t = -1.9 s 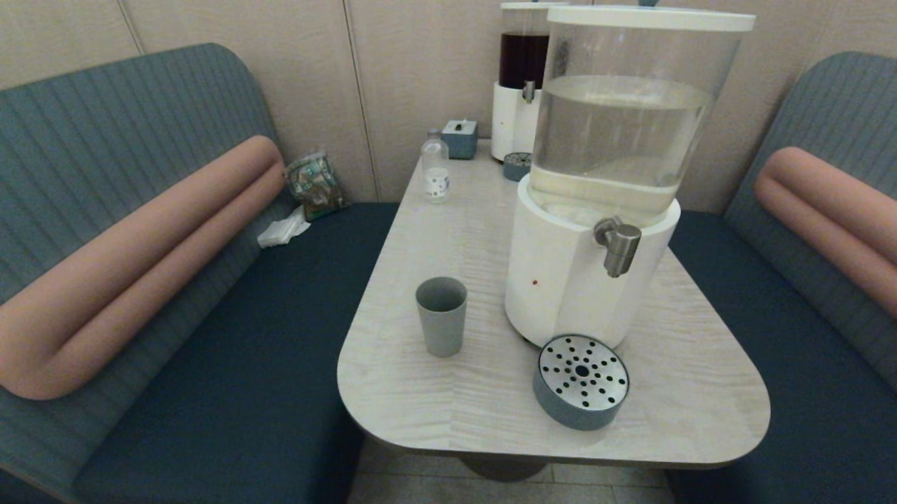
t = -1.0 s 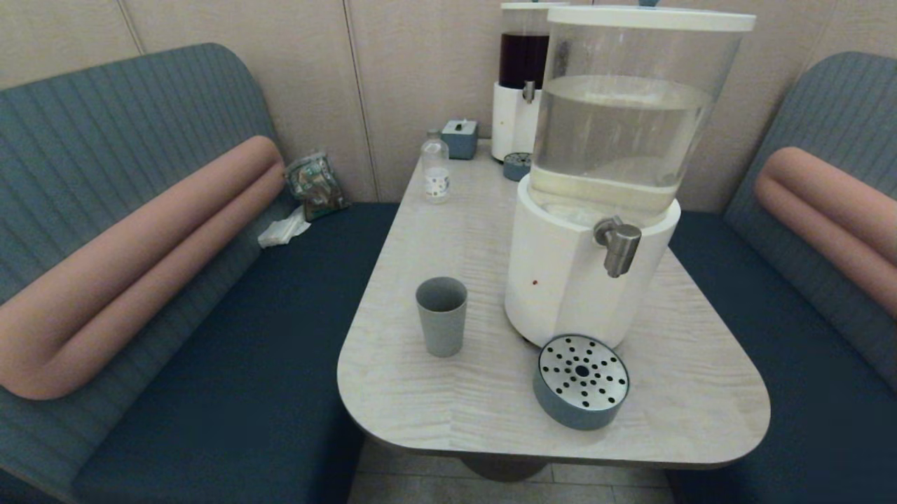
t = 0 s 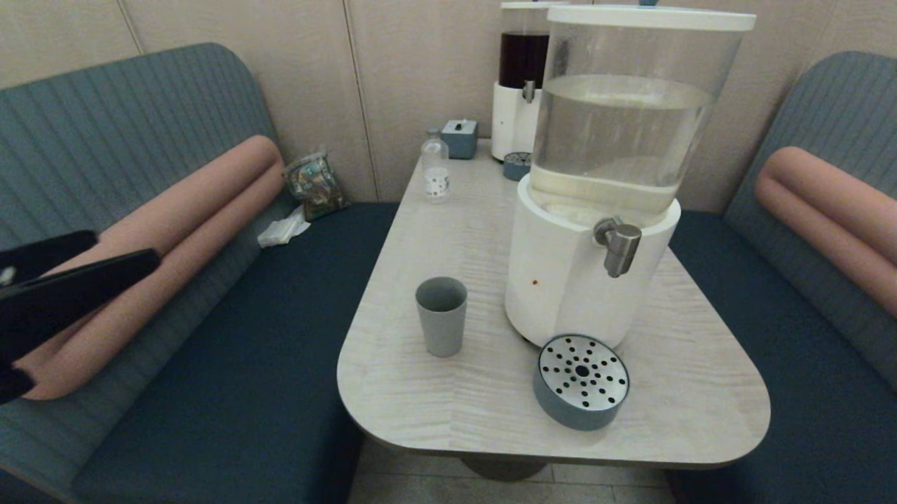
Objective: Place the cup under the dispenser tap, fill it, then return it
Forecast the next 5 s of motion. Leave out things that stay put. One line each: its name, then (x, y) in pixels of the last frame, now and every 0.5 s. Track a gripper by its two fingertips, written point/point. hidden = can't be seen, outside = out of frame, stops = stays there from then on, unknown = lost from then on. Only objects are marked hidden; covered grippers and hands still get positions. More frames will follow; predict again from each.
grey cup: (442, 316) (442, 316) (442, 316) (442, 316) (442, 316) (442, 317) (443, 320) (452, 321) (488, 319) (523, 317) (551, 328)
left gripper: (97, 237)/(158, 258) (197, 271)/(242, 304) (298, 305)/(326, 350) (386, 329)/(402, 383) (416, 313)/(439, 362) (426, 305)/(454, 345) (431, 308)/(461, 342) (443, 310)/(475, 341) (479, 308)/(516, 343) (515, 306)/(555, 345) (540, 316)/(580, 355)

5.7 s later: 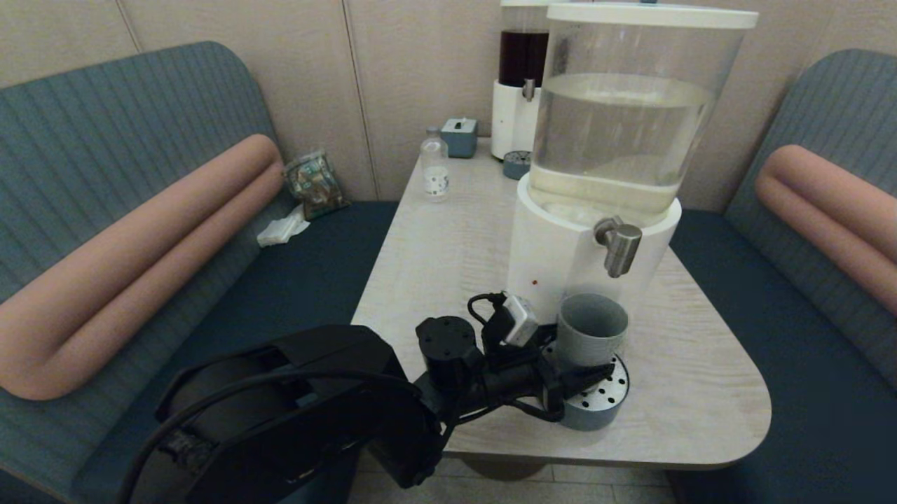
left gripper: (573, 330)/(614, 368) (571, 330)/(616, 381) (560, 338)/(609, 400) (519, 334)/(567, 400) (345, 288)/(382, 330) (31, 221)/(53, 231) outside outside outside outside outside

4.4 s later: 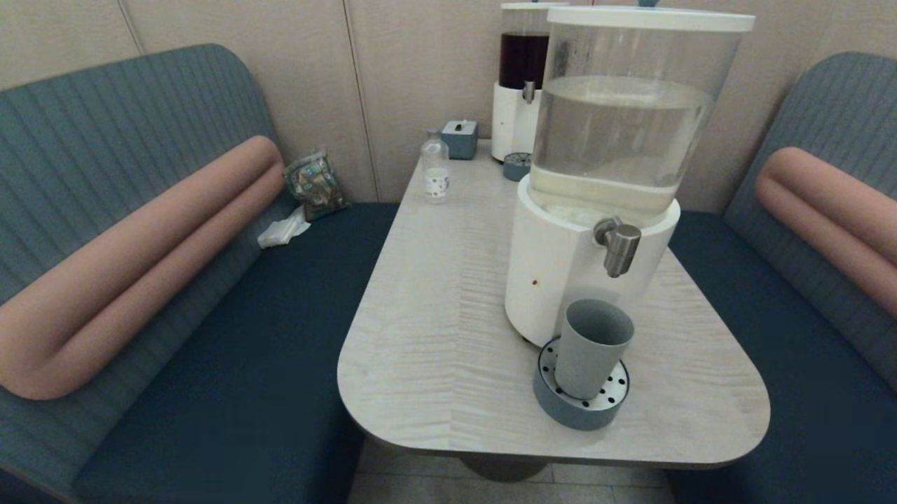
right gripper: outside (835, 221)/(837, 216) (705, 212)/(707, 208) (651, 206)/(652, 202) (638, 219)/(640, 215) (625, 223)/(626, 218) (622, 223)/(623, 218) (617, 224)/(619, 219) (611, 223)/(612, 219) (606, 224)/(608, 220) (601, 227)/(602, 223)

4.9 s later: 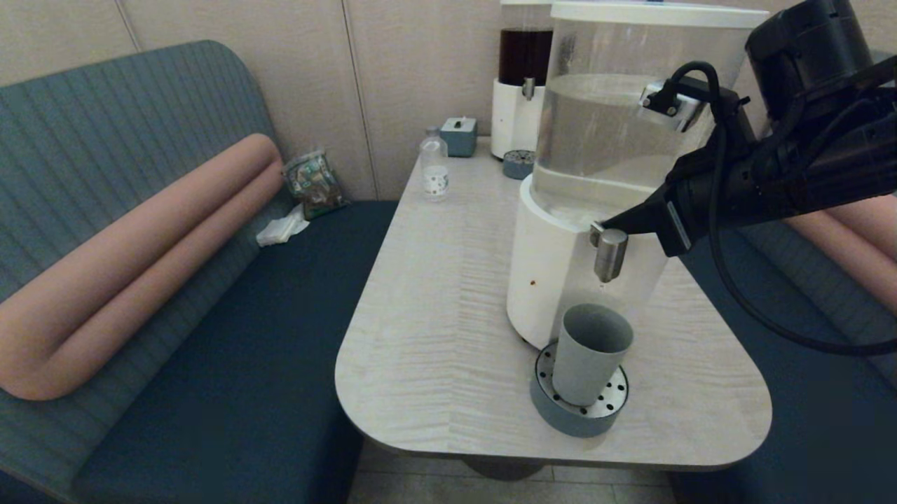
right gripper: (601, 227)/(603, 223) (599, 226)/(601, 222) (611, 225)/(612, 221) (636, 224)/(638, 220) outside outside outside outside (821, 143)/(823, 137) (640, 164)/(641, 158) (608, 188)/(608, 183)

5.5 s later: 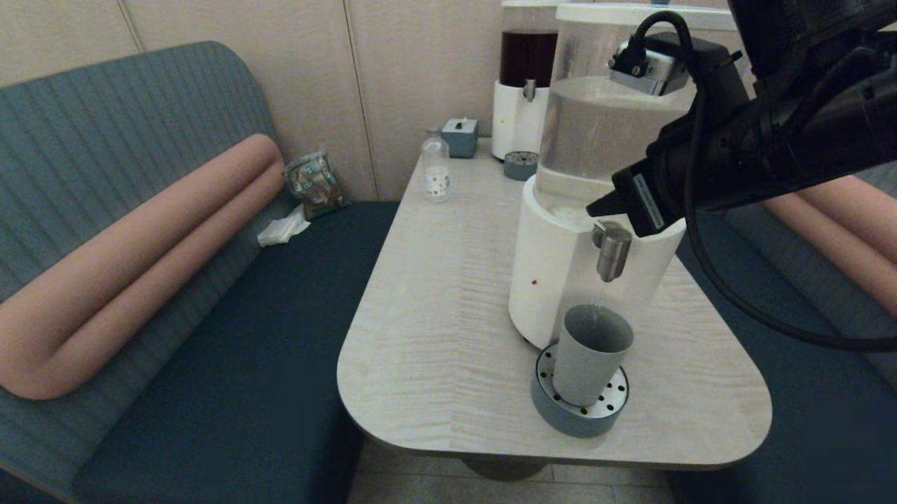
right gripper: (587, 211)/(587, 207) (584, 216)/(584, 212) (580, 221)/(580, 217) (578, 224)/(578, 220) (580, 227)/(580, 223) (582, 230)/(582, 226) (591, 224)/(591, 220) (594, 222)/(594, 218) (598, 204)/(598, 199) outside outside

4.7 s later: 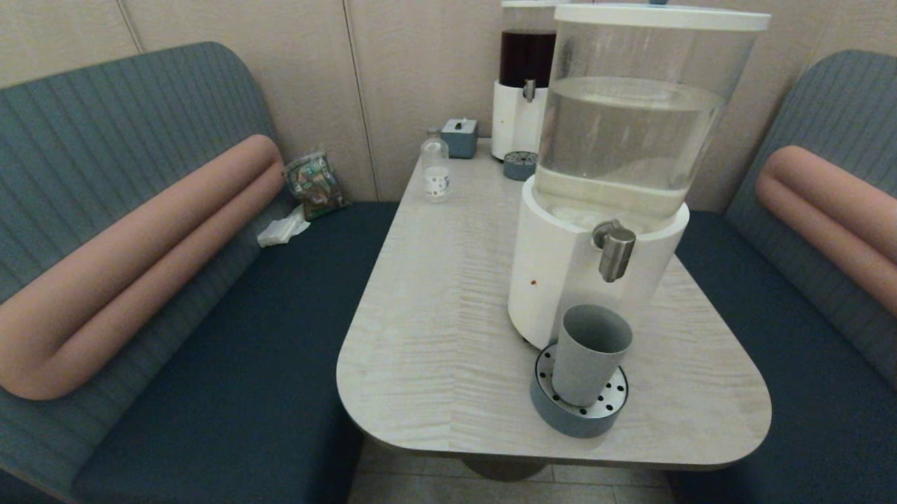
left gripper: outside outside outside outside outside outside outside outside (352, 271)/(362, 284) (380, 251)/(405, 292) (467, 265)/(500, 330)

